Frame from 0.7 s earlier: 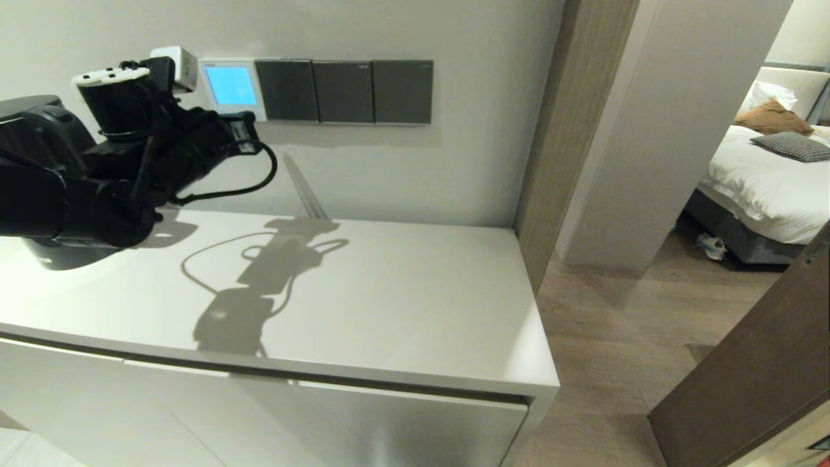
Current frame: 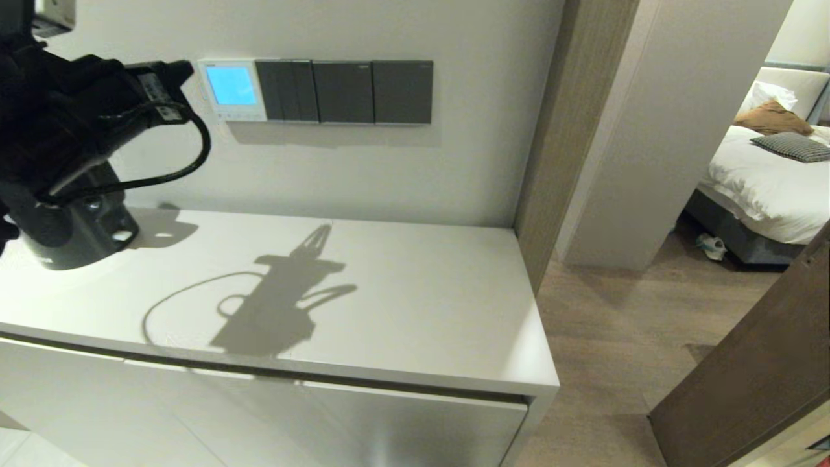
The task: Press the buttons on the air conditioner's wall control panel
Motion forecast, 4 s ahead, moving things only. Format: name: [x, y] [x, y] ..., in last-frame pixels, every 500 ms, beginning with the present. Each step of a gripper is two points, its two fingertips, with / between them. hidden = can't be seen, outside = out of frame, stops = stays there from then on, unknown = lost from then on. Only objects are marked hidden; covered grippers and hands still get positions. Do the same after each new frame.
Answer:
robot's left gripper: [182, 66]/[183, 66] [37, 78]/[39, 77] outside outside [11, 466]/[13, 466] outside outside stops

